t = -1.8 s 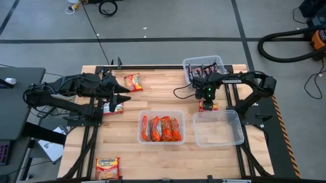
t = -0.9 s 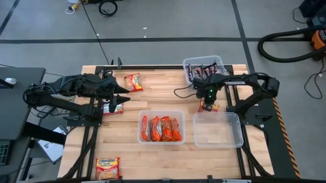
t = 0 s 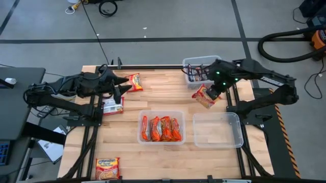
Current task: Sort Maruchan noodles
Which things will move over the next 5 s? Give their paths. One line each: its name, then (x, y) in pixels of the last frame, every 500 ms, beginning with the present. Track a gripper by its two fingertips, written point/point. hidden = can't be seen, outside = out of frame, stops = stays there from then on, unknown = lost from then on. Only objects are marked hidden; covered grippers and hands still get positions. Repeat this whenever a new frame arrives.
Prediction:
red and yellow Maruchan noodle packet: (206, 96) (206, 118) (206, 135) (208, 137) (211, 142) (211, 141) (211, 138) (211, 135) (210, 132) (218, 128) (224, 123)
clear plastic bin: (218, 130) (217, 130) (216, 131) (218, 133) (221, 137) (221, 138) (221, 134) (222, 131) (221, 128) stops
robot's left gripper: (130, 80)/(133, 86) (136, 79)/(140, 86) (135, 77)/(139, 85) (129, 77)/(132, 85) (126, 76)/(130, 84) (127, 75)/(131, 82) stops
robot's right gripper: (209, 95)/(209, 95) (218, 115)/(218, 115) (219, 132)/(220, 131) (212, 134)/(219, 133) (209, 135)/(216, 134) (213, 139)/(218, 135) (218, 143)/(223, 140) (216, 135)/(220, 132) (214, 132)/(218, 130) (222, 127)/(222, 127) (226, 124)/(226, 124)

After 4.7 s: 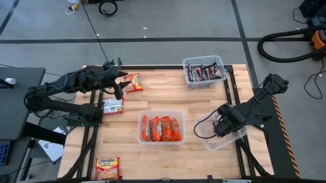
red and yellow Maruchan noodle packet: (223, 126) (226, 121) (225, 123) (225, 124) (226, 124) (228, 124) stops
robot's left gripper: (128, 74)/(132, 81) (127, 75)/(131, 83) (127, 75)/(131, 83) (127, 76)/(131, 83) (128, 76)/(131, 84) (127, 77)/(131, 84) (127, 77)/(131, 84) (127, 76)/(130, 84) (126, 78)/(128, 86) (121, 82)/(125, 88) (127, 80)/(132, 84)
robot's right gripper: (229, 122)/(229, 122) (227, 124)/(227, 124) (230, 122)/(231, 122) (231, 122)/(233, 121) (216, 129)/(218, 127) (219, 130)/(219, 130) (224, 129)/(224, 129) (226, 127)/(226, 127) (226, 126)/(227, 126) (198, 106)/(200, 105) (177, 98)/(179, 97)

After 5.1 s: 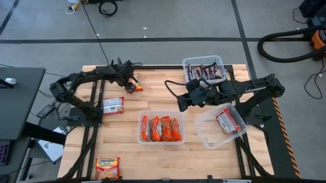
red and yellow Maruchan noodle packet: (133, 83) (136, 83) (145, 87) (154, 91) (159, 93) (160, 93) (160, 93) (165, 96) (173, 100) (177, 101) (177, 100)
robot's left gripper: (126, 83)/(131, 87) (133, 86)/(137, 90) (139, 83)/(142, 86) (131, 95)/(134, 98) (152, 103)/(153, 109) (134, 85)/(136, 91) (127, 76)/(130, 81) (125, 73)/(129, 78) (124, 74)/(127, 79) stops
robot's right gripper: (177, 98)/(179, 97) (177, 98)/(179, 97) (177, 95)/(179, 95) (178, 91)/(179, 90) (168, 91)/(169, 90) (159, 93)/(160, 93) (178, 96)/(178, 96) (159, 88)/(159, 88) (175, 101)/(175, 101) (170, 103)/(174, 101) (169, 103)/(176, 100)

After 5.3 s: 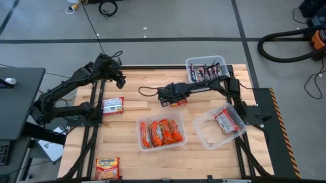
red and yellow Maruchan noodle packet: (177, 99) (174, 96) (182, 96) (210, 115) (205, 126) (202, 134) (204, 133) (205, 131) (205, 130) stops
robot's left gripper: (122, 73)/(127, 77) (122, 73)/(126, 78) (123, 72)/(127, 77) (138, 73)/(141, 78) (144, 74)/(146, 78) (145, 76)/(147, 81) (140, 91)/(143, 96) (132, 100)/(135, 105) stops
robot's right gripper: (172, 99)/(175, 99) (170, 95)/(171, 95) (185, 96)/(185, 96) (216, 114)/(216, 114) (210, 131)/(210, 131) (201, 134)/(201, 134) (200, 131)/(201, 131) (202, 133)/(204, 132) (199, 133)/(204, 130) (206, 129)/(207, 129) (206, 129)/(206, 129)

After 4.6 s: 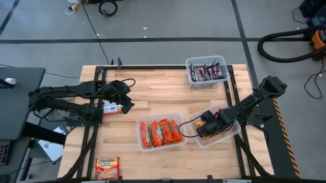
robot's left gripper: (132, 100)/(135, 105) (132, 100)/(135, 105) (132, 101)/(135, 106) (133, 100)/(136, 105) (133, 99)/(136, 104) (133, 100)/(136, 105) (133, 100)/(136, 105) (133, 100)/(136, 105) (135, 100)/(138, 105) (135, 102)/(138, 106) (122, 94)/(126, 99)
robot's right gripper: (206, 129)/(206, 129) (207, 128)/(207, 128) (200, 128)/(200, 128) (207, 127)/(207, 126) (200, 137)/(206, 133) (200, 134)/(207, 131) (203, 133)/(208, 130) (207, 131)/(207, 131) (205, 127)/(205, 127) (202, 129)/(202, 129) (201, 128)/(202, 128)

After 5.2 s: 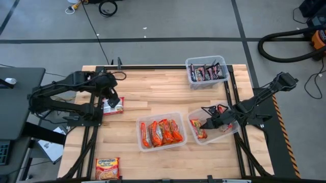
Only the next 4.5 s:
red and yellow Maruchan noodle packet: (113, 106) (113, 106) (113, 106) (112, 107) (111, 107) (118, 104) (135, 97) (152, 90) (168, 97) (177, 105)
robot's left gripper: (113, 95)/(118, 100) (110, 97)/(114, 103) (113, 97)/(115, 104) (114, 103)/(116, 111) (118, 105)/(120, 114) (117, 107)/(119, 113) (124, 104)/(124, 105) (146, 89)/(146, 90) (159, 98)/(158, 99) (171, 109)/(170, 110)
robot's right gripper: (200, 127)/(201, 127) (202, 125)/(204, 124) (203, 123)/(206, 121) (207, 112)/(208, 109) (209, 114)/(209, 109) (212, 114)/(212, 109) (214, 108)/(213, 103) (202, 103)/(202, 94) (194, 110)/(189, 94) (185, 111)/(181, 98)

